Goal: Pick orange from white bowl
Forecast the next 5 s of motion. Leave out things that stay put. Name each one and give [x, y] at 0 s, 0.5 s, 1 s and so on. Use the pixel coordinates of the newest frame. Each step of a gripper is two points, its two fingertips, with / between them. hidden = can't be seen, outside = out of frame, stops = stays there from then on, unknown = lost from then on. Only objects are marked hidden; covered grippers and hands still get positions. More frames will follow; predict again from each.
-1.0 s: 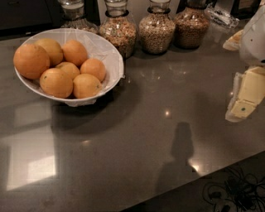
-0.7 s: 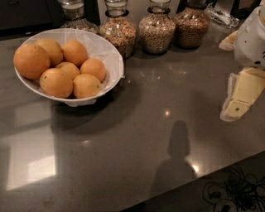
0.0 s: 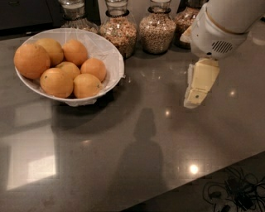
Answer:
robot gripper: [188, 106]/[181, 40] [175, 101]/[168, 34] [157, 105]/[150, 34] [119, 110]/[117, 36] [101, 111]/[105, 37] [75, 125]/[75, 45] [49, 128]/[42, 47] [40, 120]/[31, 44] [54, 104]/[44, 38] [52, 103]/[42, 37] [49, 99]/[38, 31]

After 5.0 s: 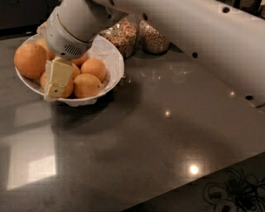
large orange: [31, 61] [31, 61] [31, 61] [31, 61] [31, 61] [31, 61] [31, 61] [30, 61] [30, 61] [29, 59] [28, 54]
robot gripper: [49, 99]/[38, 31] [47, 93]/[35, 29] [45, 86]/[33, 26] [40, 84]/[28, 30] [36, 82]/[24, 35] [32, 82]/[19, 39] [28, 83]/[16, 44] [26, 80]/[15, 47] [25, 79]/[16, 50] [24, 77]/[15, 48] [22, 72]/[11, 42]

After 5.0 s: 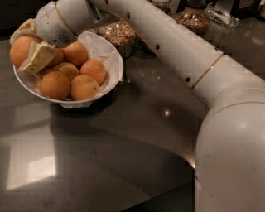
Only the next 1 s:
large orange: [28, 54] [47, 51] [66, 47]
robot gripper: [22, 72]/[11, 42] [40, 70]/[30, 38] [57, 68]/[49, 34]

